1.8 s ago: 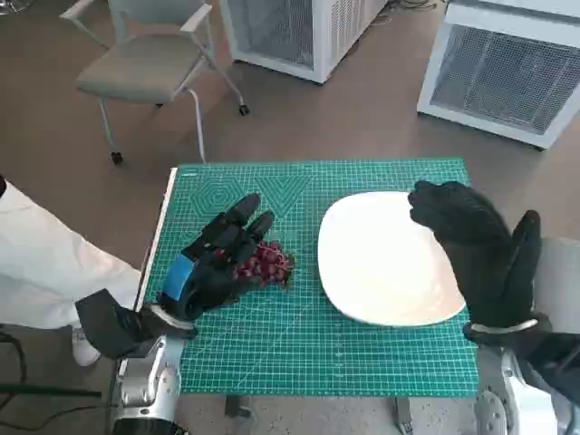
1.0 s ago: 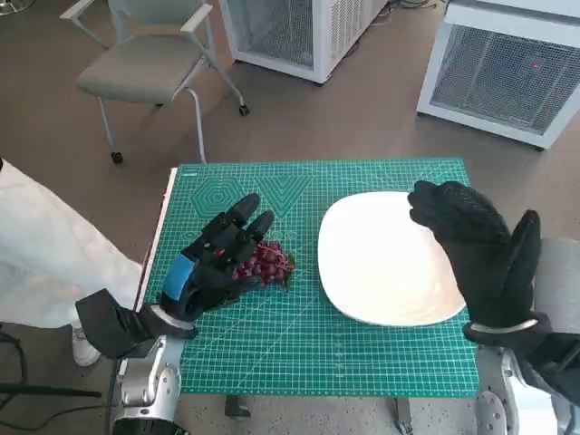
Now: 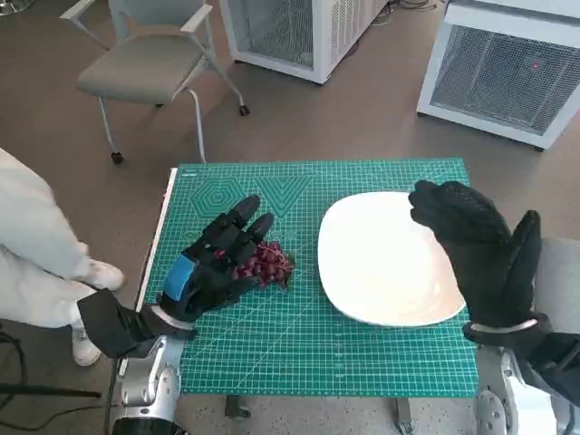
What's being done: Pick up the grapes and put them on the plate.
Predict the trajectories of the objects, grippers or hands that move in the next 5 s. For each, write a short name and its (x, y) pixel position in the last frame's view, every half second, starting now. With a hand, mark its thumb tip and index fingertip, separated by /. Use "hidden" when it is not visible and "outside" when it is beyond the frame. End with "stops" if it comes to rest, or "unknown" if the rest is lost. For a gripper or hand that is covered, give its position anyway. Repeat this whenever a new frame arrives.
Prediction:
left black-gloved robot hand: (258, 281)/(256, 198) (259, 280)/(256, 198) (258, 285)/(255, 203) (253, 297)/(252, 209) (252, 302)/(259, 213) (257, 298)/(271, 222) (257, 290)/(274, 228) (256, 288)/(275, 231) (256, 287)/(275, 230) (256, 283)/(277, 229) (260, 274)/(282, 238)
right black-gloved robot hand: (533, 212)/(419, 184) (534, 211)/(419, 183) (536, 211)/(420, 181) (537, 212)/(421, 181) (538, 215)/(423, 184) (540, 217)/(425, 185) (542, 215)/(427, 183) stops

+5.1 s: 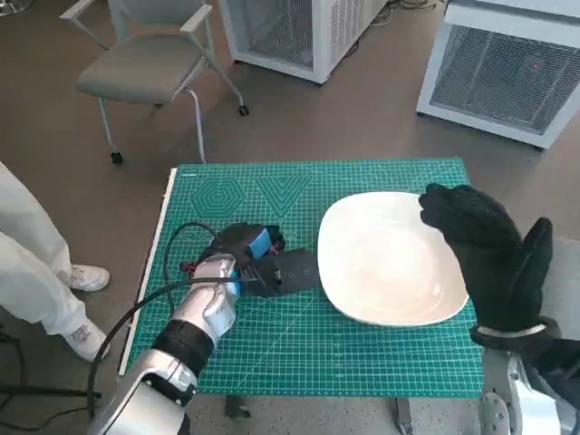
bunch of red grapes: (246, 263) (246, 260) (247, 252) (251, 241) (257, 227) (266, 225) (271, 226) (324, 221) (373, 217) (402, 223) (404, 242)
left black-gloved robot hand: (261, 272)/(283, 242) (260, 268)/(281, 240) (263, 260)/(283, 233) (268, 250)/(287, 223) (275, 241)/(294, 203) (282, 243)/(304, 203) (285, 245)/(309, 206) (340, 242)/(363, 197) (392, 240)/(415, 192) (419, 240)/(445, 192) (419, 245)/(447, 191)
right black-gloved robot hand: (545, 219)/(430, 187) (543, 219)/(428, 186) (545, 218)/(429, 185) (548, 217)/(432, 183) (550, 217)/(434, 183) (551, 217)/(435, 183) (551, 217)/(436, 183) (561, 227)/(443, 189) (572, 240)/(455, 195) (578, 252)/(469, 201) (578, 255)/(473, 201)

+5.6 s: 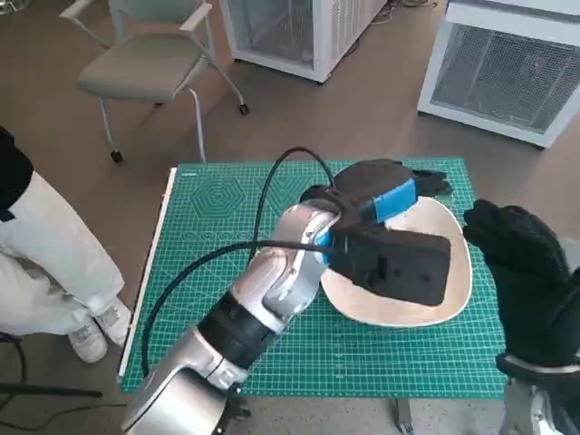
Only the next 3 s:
left black-gloved robot hand: (419, 251)/(450, 188) (413, 257)/(444, 187) (386, 244)/(427, 163) (339, 240)/(355, 156) (289, 239)/(271, 156) (275, 254)/(253, 168) (275, 271)/(257, 186)
right black-gloved robot hand: (578, 258)/(478, 202) (578, 255)/(477, 202) (578, 255)/(476, 202) (578, 248)/(469, 199) (576, 239)/(460, 195) (571, 235)/(453, 193) (566, 236)/(449, 195)

